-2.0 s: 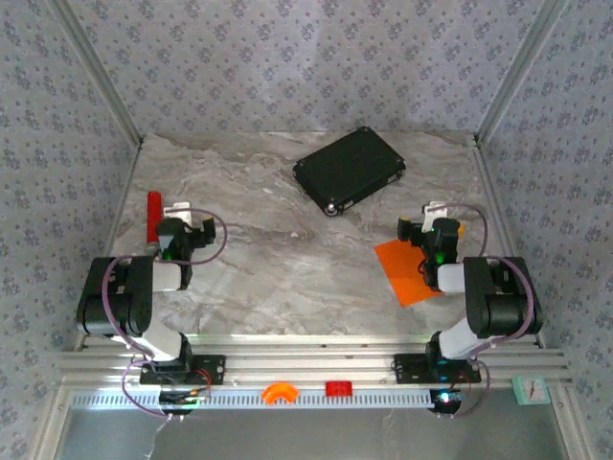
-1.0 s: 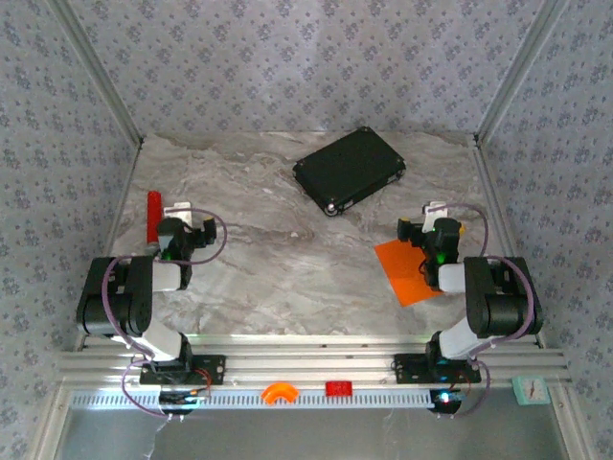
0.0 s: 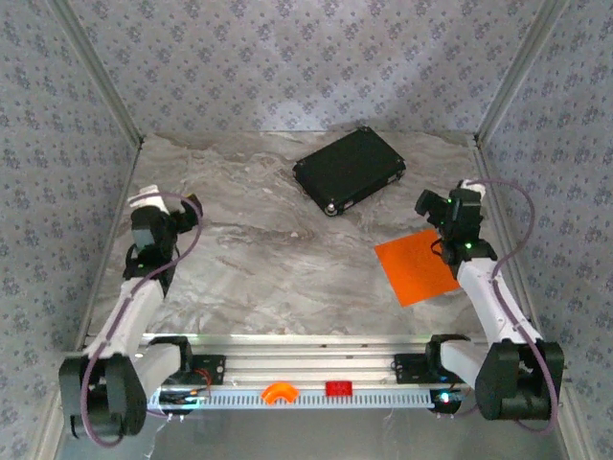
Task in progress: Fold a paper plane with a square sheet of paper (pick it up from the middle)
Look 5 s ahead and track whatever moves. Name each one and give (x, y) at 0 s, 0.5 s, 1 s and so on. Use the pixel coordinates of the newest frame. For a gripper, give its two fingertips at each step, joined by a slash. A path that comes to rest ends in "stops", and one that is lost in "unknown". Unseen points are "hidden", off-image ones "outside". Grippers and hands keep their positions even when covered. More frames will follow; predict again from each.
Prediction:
orange square paper sheet: (419, 266) (419, 266) (419, 266) (391, 262) (372, 261) (361, 263) (335, 270) (322, 270) (311, 270) stops
robot's left gripper: (155, 210)/(188, 197) (194, 229)/(214, 213) (203, 245)/(221, 229) (201, 250)/(220, 232) (207, 249)/(224, 233) (209, 251)/(226, 234) (211, 251)/(227, 234) (217, 251)/(233, 236) (236, 255)/(256, 243) (262, 259)/(292, 257) (284, 263)/(317, 268)
robot's right gripper: (430, 197)/(462, 213) (415, 252)/(437, 274) (388, 275)/(413, 292) (358, 280)/(386, 286) (354, 258)/(381, 272) (345, 263)/(373, 271) (314, 284)/(341, 277) (317, 272)/(343, 272) (302, 277)/(326, 277) (360, 259)/(386, 272) (370, 263)/(396, 279)

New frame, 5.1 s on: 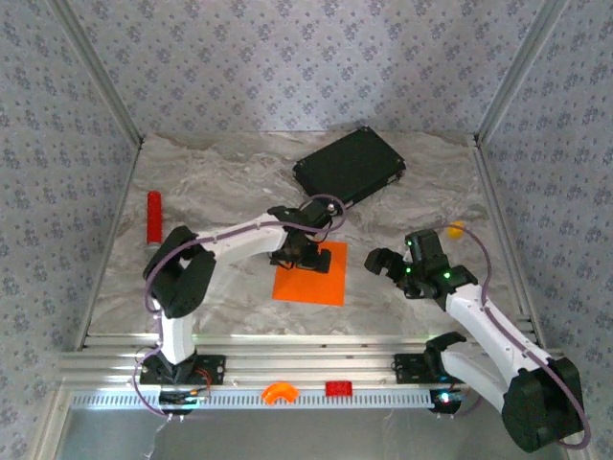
robot's left gripper: (286, 262)/(319, 268) (296, 265)/(328, 269) (294, 265)/(327, 269) (294, 265)/(325, 269) (298, 265)/(320, 268) (300, 265)/(313, 264) (304, 253)/(311, 248) (303, 267)/(310, 262) (298, 274)/(306, 268) stops
robot's right gripper: (370, 263)/(396, 279) (370, 264)/(396, 280) (370, 265)/(396, 282) (370, 266)/(396, 282) (371, 266)/(397, 282) (371, 266)/(398, 283) (368, 260)/(393, 277) (355, 261)/(381, 272) (372, 271)/(400, 285) (373, 274)/(397, 288) (356, 263)/(375, 273)

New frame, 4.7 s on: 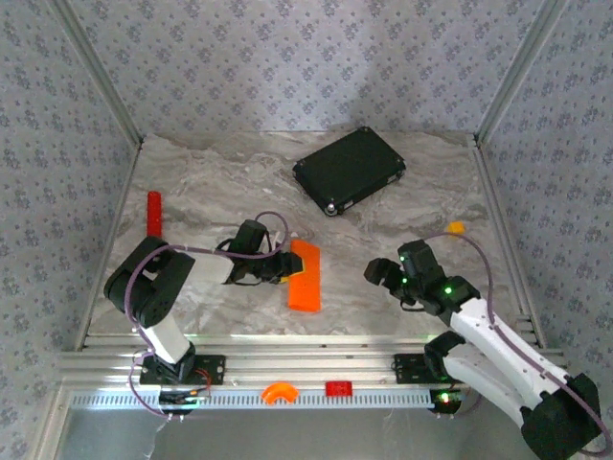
orange square paper sheet: (304, 275) (302, 274) (294, 276) (288, 277) (289, 277) (290, 276) (292, 277) (302, 281) stops
robot's left gripper: (297, 273)/(304, 269) (293, 273)/(302, 268) (278, 271)/(295, 266) (267, 271)/(284, 270) (267, 271)/(286, 268) (266, 272)/(287, 270) (266, 272)/(288, 270) (274, 272)/(294, 269) (288, 276)/(304, 272) (287, 280)/(301, 277) (284, 280)/(296, 278)
robot's right gripper: (370, 272)/(392, 285) (342, 268)/(361, 276) (329, 268)/(347, 275) (309, 269)/(326, 275) (309, 270)/(319, 274) (306, 271)/(308, 272) (298, 274)/(299, 274) (310, 278)/(311, 278) (313, 278)/(315, 279) (308, 279)/(310, 280) (321, 263)/(328, 267)

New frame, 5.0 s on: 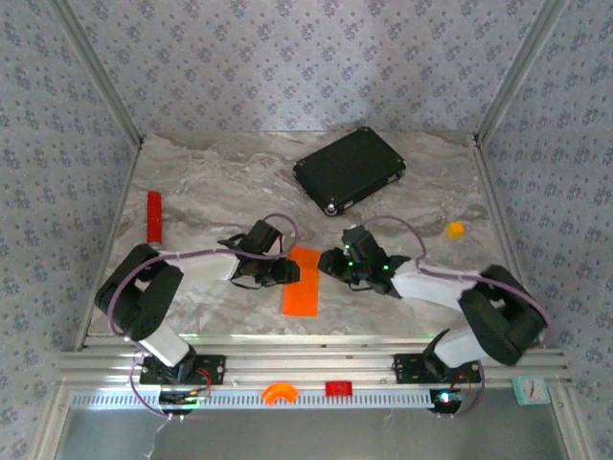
robot's right gripper: (320, 264)/(327, 267) (345, 272)/(352, 276) (345, 276)/(353, 281) (344, 277)/(352, 282) (344, 278)/(352, 282) (344, 277)/(352, 282) (344, 277)/(352, 282) (344, 277)/(352, 282) (344, 278)/(351, 283) (329, 275)/(335, 278) (313, 276)/(313, 276)

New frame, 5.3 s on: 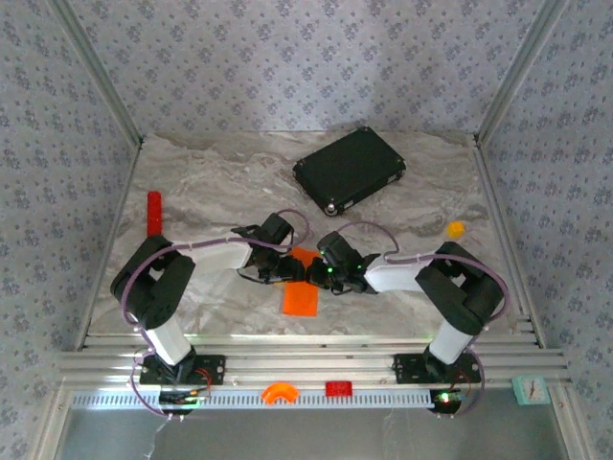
robot's right gripper: (308, 277)/(308, 277) (309, 279)/(310, 279) (315, 270)/(319, 272) (339, 270)/(343, 272) (341, 272)/(346, 275) (348, 275)/(353, 278) (348, 275)/(353, 278) (348, 276)/(354, 279) (346, 278)/(352, 281) (323, 276)/(324, 277) (312, 278)/(312, 278)

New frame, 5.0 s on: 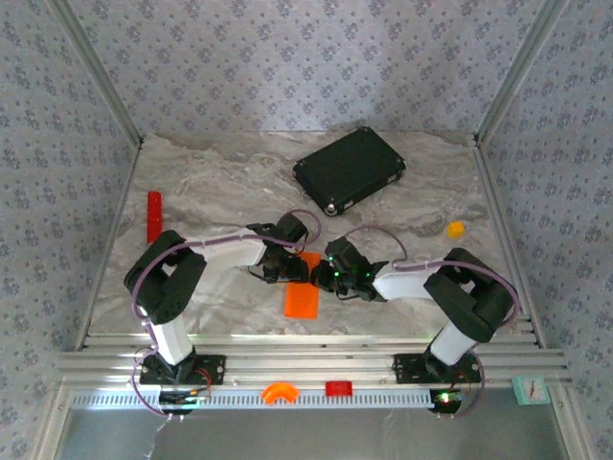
robot's right gripper: (312, 278)/(312, 278) (312, 280)/(312, 280) (313, 280)/(313, 280) (312, 280)/(313, 280) (312, 279)/(312, 279) (335, 258)/(339, 260) (346, 267)/(350, 270) (338, 275)/(343, 277) (323, 277)/(326, 278) (309, 282)/(309, 282) (308, 284)/(308, 284)

